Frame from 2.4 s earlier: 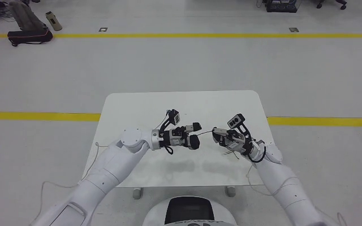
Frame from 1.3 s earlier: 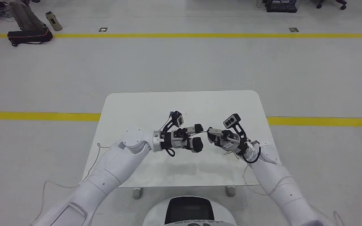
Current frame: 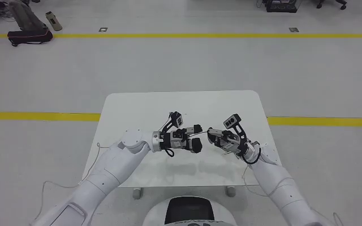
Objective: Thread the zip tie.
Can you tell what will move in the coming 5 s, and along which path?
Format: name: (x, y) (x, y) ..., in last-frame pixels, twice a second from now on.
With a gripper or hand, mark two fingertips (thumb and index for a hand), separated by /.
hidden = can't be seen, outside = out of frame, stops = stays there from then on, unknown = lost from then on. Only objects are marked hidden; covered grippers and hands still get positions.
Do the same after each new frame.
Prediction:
black zip tie: (200, 133) (199, 134) (199, 135) (199, 136) (199, 138) (198, 140) (199, 140) (197, 139) stops
hand on the right: outside outside outside outside outside outside outside outside (87, 75)/(85, 79) (140, 23)/(141, 28) (175, 37)/(174, 41)
robot's left gripper: (201, 146)/(200, 127) (201, 147)/(200, 128) (203, 145)/(203, 130) (204, 144)/(204, 133) (203, 143)/(203, 133) (202, 143)/(203, 133) (203, 143)/(205, 134) (204, 141)/(206, 135) (204, 139)/(205, 138) stops
robot's right gripper: (208, 130)/(207, 131) (205, 131)/(205, 132) (206, 133)/(206, 133) (207, 134)/(207, 134) (207, 137)/(207, 137) (206, 139)/(206, 139) (208, 139)/(208, 139) (207, 138)/(207, 138) (207, 137)/(206, 138) (206, 138)/(206, 138) (210, 133)/(207, 139)

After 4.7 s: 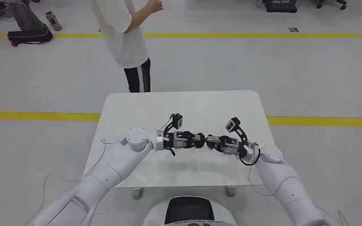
black zip tie: (196, 140) (195, 140) (194, 139) (192, 141) (190, 136) (189, 133) (187, 133) (185, 133) stops
hand on the right: (161, 2)/(163, 7) (184, 60)/(182, 63) (228, 60)/(223, 63) (305, 51)/(300, 55) outside outside outside outside outside outside outside
hand on the left: outside (196, 15)/(193, 18) outside (247, 34)/(244, 36) outside outside outside outside outside outside outside
robot's left gripper: (205, 139)/(205, 139) (203, 138)/(203, 138) (202, 138)/(202, 137) (200, 140)/(200, 140) (198, 134)/(198, 134) (197, 131)/(197, 131) (195, 131)/(195, 131) (193, 132)/(193, 132) stops
robot's right gripper: (206, 138)/(206, 138) (220, 128)/(209, 141) (223, 126)/(209, 143) (221, 134)/(211, 146) (223, 130)/(217, 141) (225, 128)/(221, 139) (227, 128)/(224, 137) (227, 131)/(235, 138) (223, 135)/(241, 135) (223, 135)/(242, 128) (221, 137)/(241, 122)

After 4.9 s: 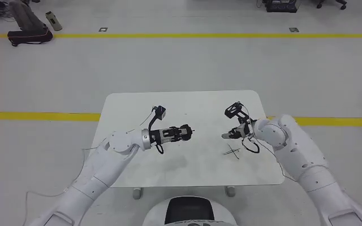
robot's right gripper: (221, 137)/(241, 122) (220, 143)/(238, 122) (224, 145)/(238, 120) (221, 147)/(235, 123) (229, 149)/(240, 123) (230, 151)/(240, 125) (231, 151)/(241, 125) (232, 157)/(242, 131) (230, 154)/(240, 129) stops

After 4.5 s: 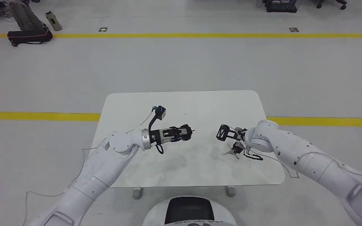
robot's right gripper: (229, 155)/(239, 130) (229, 155)/(238, 130) (229, 151)/(234, 137) (230, 151)/(233, 142) (231, 154)/(233, 146) (231, 155)/(234, 148) (231, 155)/(233, 149) stops

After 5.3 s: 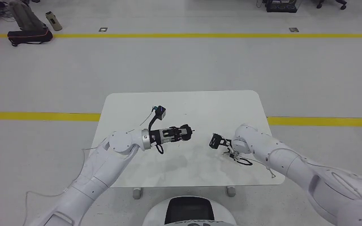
black zip tie: (232, 151) (232, 151) (231, 149) (233, 146) (235, 142) (229, 134) (221, 123) (220, 112) (227, 107) (237, 107) (244, 106)
robot's right gripper: (231, 154)/(232, 151) (232, 152)/(232, 152) (230, 150)/(230, 150) (233, 146)/(233, 146) (235, 140)/(235, 140) (229, 133)/(229, 133) (219, 121)/(219, 121) (218, 117)/(219, 117) (228, 100)/(228, 101) (231, 100)/(231, 100) (247, 109)/(246, 109)

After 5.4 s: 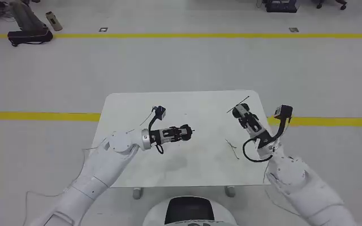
black zip tie: (183, 133) (183, 133) (183, 133) (184, 133) (189, 132) (194, 131) (196, 129) stops
black zip tie: (238, 105) (239, 109) (239, 114) (237, 118) (232, 116) (227, 115) (223, 116) (222, 115) (222, 114) (220, 115) (218, 116)
robot's left gripper: (191, 131)/(191, 130) (191, 131)/(191, 130) (191, 131)/(191, 130) (191, 131)/(191, 130) (194, 132)/(194, 131) (203, 128)/(203, 128) (205, 126)/(205, 126) stops
robot's right gripper: (236, 104)/(236, 104) (233, 113)/(233, 114) (235, 112)/(235, 112) (233, 118)/(233, 118) (228, 115)/(228, 115) (229, 112)/(229, 113) (222, 116)/(222, 116) (221, 115)/(221, 115) (220, 114)/(220, 114) (219, 115)/(219, 115) (217, 116)/(217, 116)

